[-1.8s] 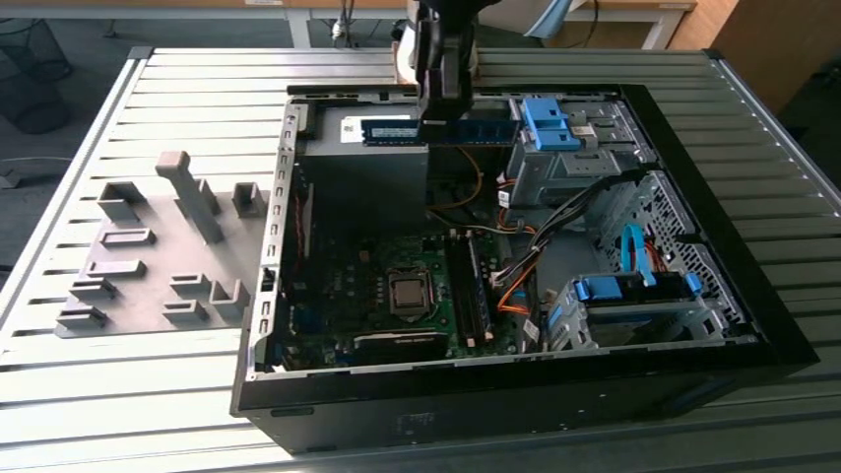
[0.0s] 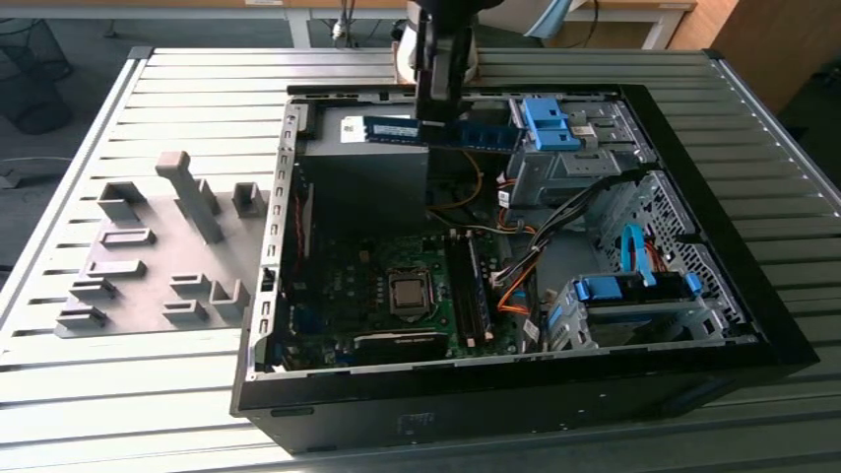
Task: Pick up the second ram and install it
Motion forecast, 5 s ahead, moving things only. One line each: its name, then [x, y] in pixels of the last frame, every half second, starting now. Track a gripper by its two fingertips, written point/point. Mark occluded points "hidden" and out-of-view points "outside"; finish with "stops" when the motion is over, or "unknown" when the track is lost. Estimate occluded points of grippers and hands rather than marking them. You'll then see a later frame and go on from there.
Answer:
blue RAM stick: [442, 134] [443, 136] [445, 137] [446, 139] [448, 141] [449, 143] stops

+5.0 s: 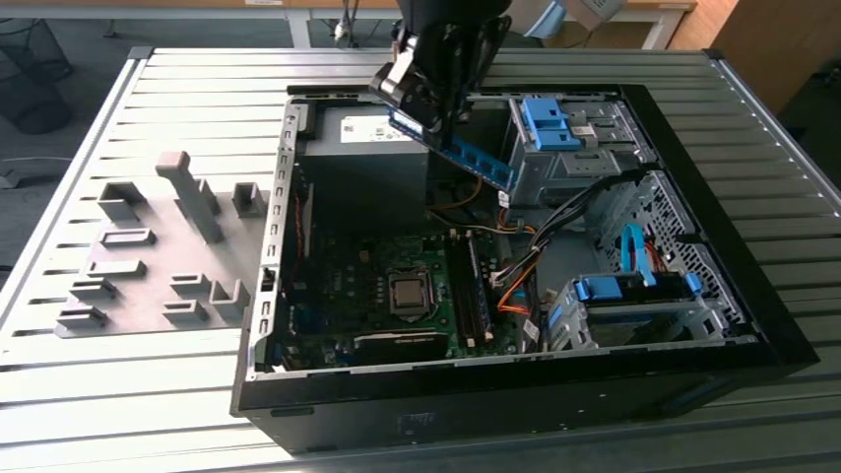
blue RAM stick: [451, 150] [452, 154] [453, 158] [454, 161] [454, 164] [454, 167] stops

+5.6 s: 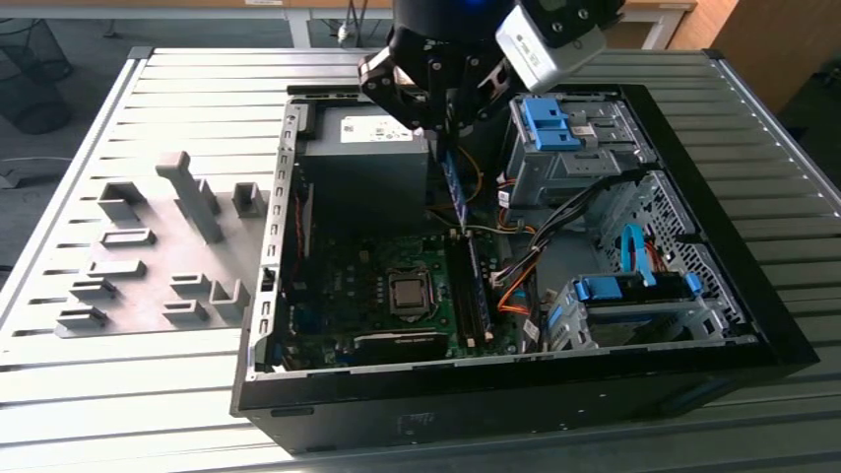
blue RAM stick: [451, 176] [449, 177] [448, 177] [448, 177] [447, 178] [446, 179] [446, 179] [447, 184] [449, 191] [451, 197] [451, 197]
gripper: [444, 169]/[440, 170] [445, 171]/[441, 171] [445, 171]/[441, 171] [445, 171]/[441, 171] [445, 171]/[440, 171] [442, 171]/[437, 171] [442, 171]/[437, 172] [444, 177]/[440, 177] [448, 184]/[444, 184] stops

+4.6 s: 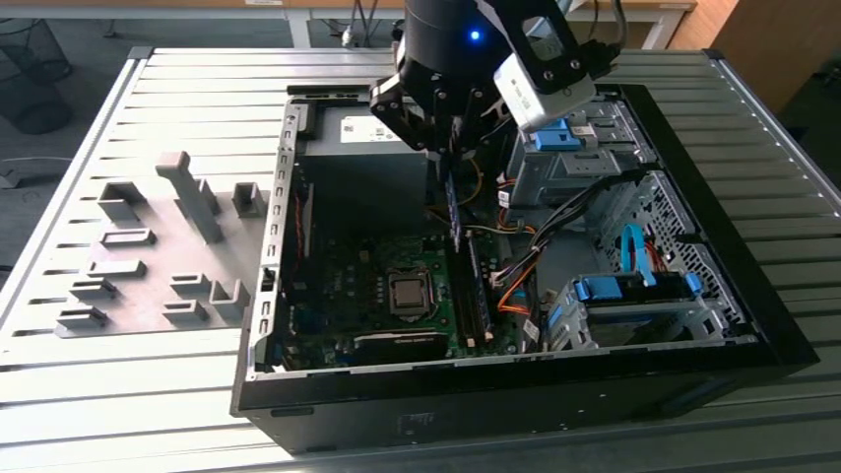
blue RAM stick: [451, 197] [451, 197] [451, 198] [451, 200] [451, 208] [452, 217] [456, 226] [460, 233] [461, 238] stops
gripper: [448, 189]/[444, 189] [448, 189]/[444, 189] [448, 189]/[444, 189] [448, 190]/[444, 191] [447, 199]/[443, 199] [449, 207]/[444, 208] [453, 213]/[449, 214] [458, 219]/[454, 219] stops

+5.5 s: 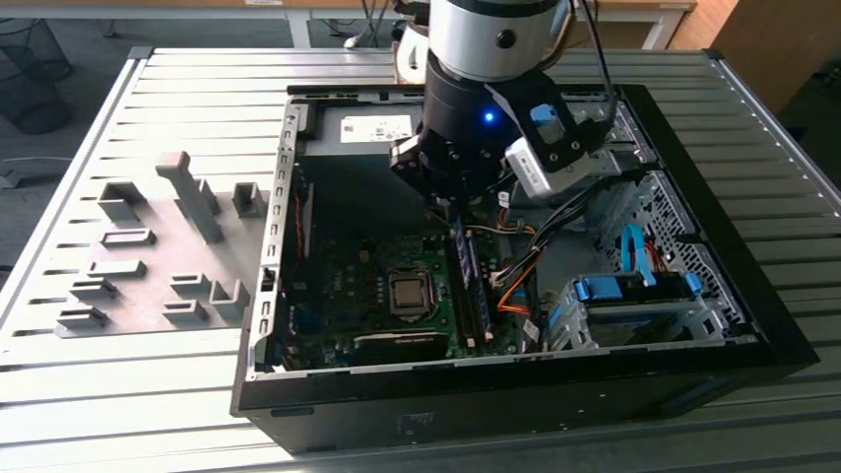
blue RAM stick: [460, 242] [460, 246] [460, 250] [461, 254] [461, 258] [463, 259] [463, 259] [464, 260] [467, 261] [465, 266] [464, 268]
gripper: [456, 228]/[452, 228] [456, 232]/[452, 233] [457, 237]/[454, 237] [458, 242]/[454, 243] [461, 245]/[458, 245] [461, 245]/[458, 246] [461, 246]/[458, 246] [462, 246]/[458, 246] [465, 248]/[461, 248] [464, 253]/[460, 253] [463, 255]/[460, 255]

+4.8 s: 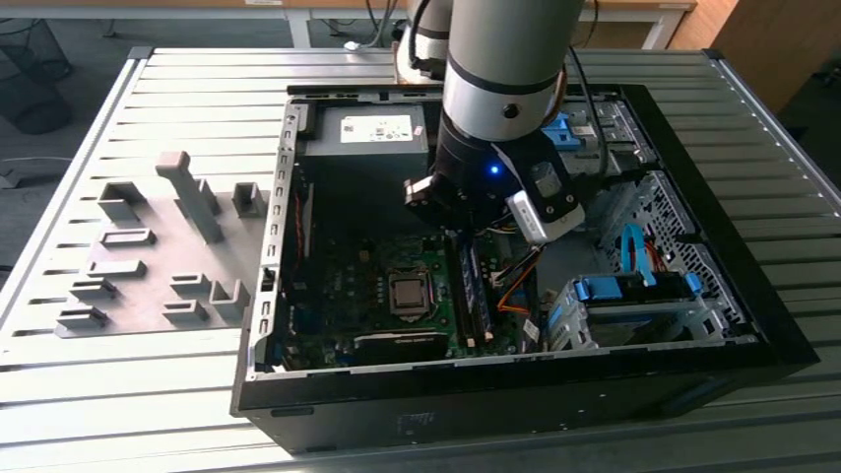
blue RAM stick: [464, 268] [464, 269] [463, 271] [463, 273] [463, 275] [463, 275] [463, 277] [464, 280] stops
gripper: [463, 255]/[460, 255] [463, 255]/[460, 255] [463, 259]/[459, 259] [462, 261]/[459, 261] [462, 261]/[459, 261] [462, 261]/[459, 262] [463, 263]/[460, 263] [464, 267]/[461, 267] stops

